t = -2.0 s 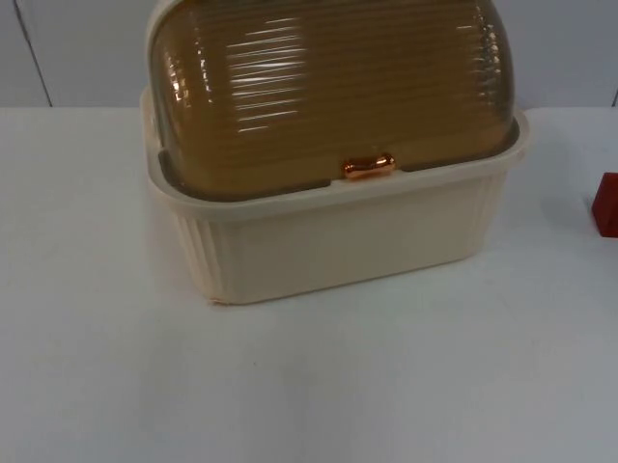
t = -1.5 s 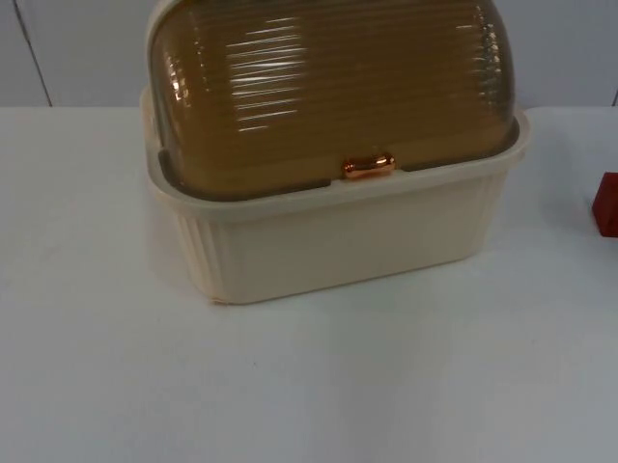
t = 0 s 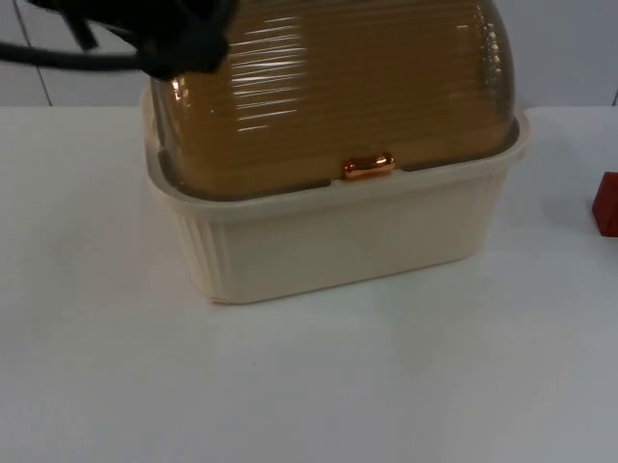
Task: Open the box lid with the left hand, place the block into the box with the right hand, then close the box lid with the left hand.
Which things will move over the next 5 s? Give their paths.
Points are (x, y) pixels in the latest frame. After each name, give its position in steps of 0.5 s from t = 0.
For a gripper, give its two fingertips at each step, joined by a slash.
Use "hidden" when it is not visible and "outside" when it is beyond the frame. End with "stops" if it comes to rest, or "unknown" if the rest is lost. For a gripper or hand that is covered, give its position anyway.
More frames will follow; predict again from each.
translucent amber box lid: (331, 91) (331, 91) (331, 91) (331, 91) (331, 91) (331, 89) (330, 87) (329, 80) (329, 55) (328, 29) (327, 20)
robot's left gripper: outside/(202, 62) (319, 107)/(333, 216) (358, 89)/(370, 185) (393, 170)/(393, 170) (402, 207)/(402, 207) (375, 192)/(375, 192) (372, 187)/(372, 187) (353, 166)/(353, 166) (344, 148)/(344, 148) (349, 112)/(349, 112) (295, 46)/(295, 46)

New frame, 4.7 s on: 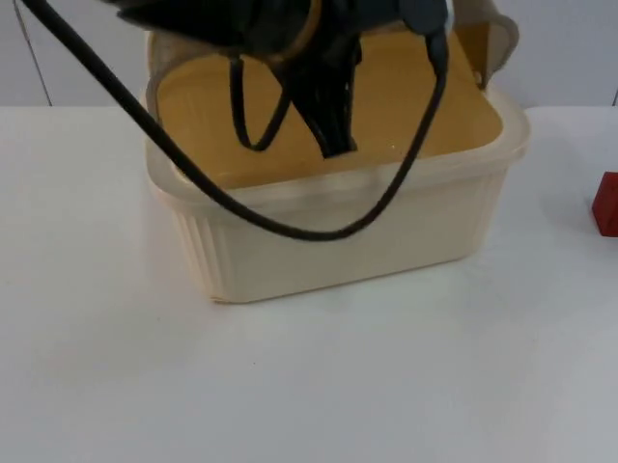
robot's left gripper: (338, 62)/(338, 62) (275, 41)/(275, 41) (299, 13)/(299, 13) outside outside outside outside outside outside outside outside

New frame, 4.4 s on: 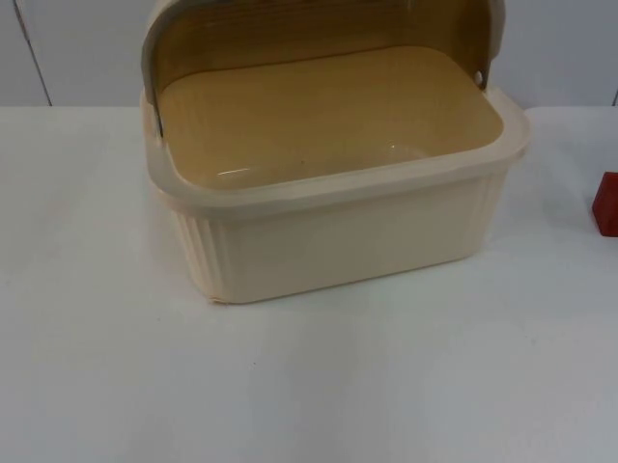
red block: (613, 205) (613, 205) (613, 205) (616, 209) (616, 211) hidden hidden hidden hidden (417, 31) (396, 60)
robot's right gripper: outside outside (604, 168)/outside (599, 202)/outside outside outside outside outside outside (400, 51)/(443, 38) (367, 89)/(406, 76)

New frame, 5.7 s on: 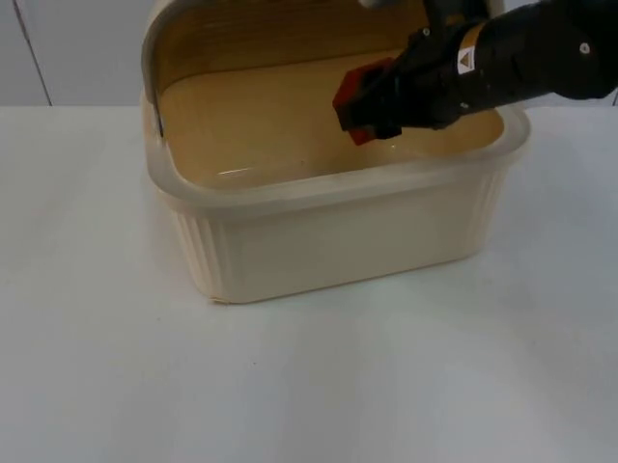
red block: (368, 100) (391, 170) stops
robot's right gripper: (352, 115)/(390, 102) (355, 113)/(428, 88) outside outside outside outside outside outside outside stops

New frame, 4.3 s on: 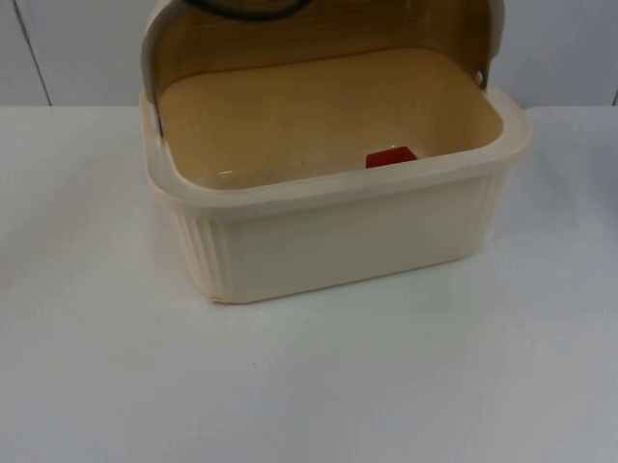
translucent amber box lid: (323, 23) (323, 23) (323, 23) (326, 22) (329, 29) (330, 71) (331, 89) stops
robot's left gripper: outside outside outside outside (352, 53)/(352, 53) (335, 188)/(335, 188) (370, 133)/(370, 133) outside outside outside outside

